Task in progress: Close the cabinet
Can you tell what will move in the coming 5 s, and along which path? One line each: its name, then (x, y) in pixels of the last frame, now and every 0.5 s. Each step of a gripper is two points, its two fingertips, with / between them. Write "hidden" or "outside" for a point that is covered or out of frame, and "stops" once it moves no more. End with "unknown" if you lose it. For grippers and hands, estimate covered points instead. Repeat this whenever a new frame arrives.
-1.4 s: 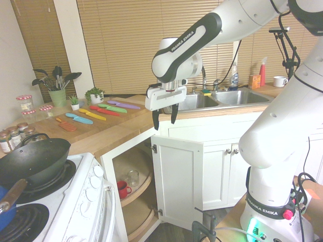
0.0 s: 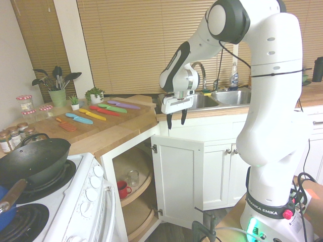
white cabinet door: (179, 182) (179, 182) (179, 182) (179, 182) (179, 182) (179, 182) (179, 182) (179, 182) (176, 184) (167, 190) (161, 193)
robot gripper: (170, 129)/(182, 125) (172, 131)/(185, 129) (171, 133)/(185, 134) (180, 136)/(194, 136) (186, 139)/(199, 139) (187, 139)/(199, 139) (191, 140)/(198, 139) (193, 141)/(197, 140) (188, 144)/(190, 143) (171, 149)/(173, 148) (161, 153)/(164, 151)

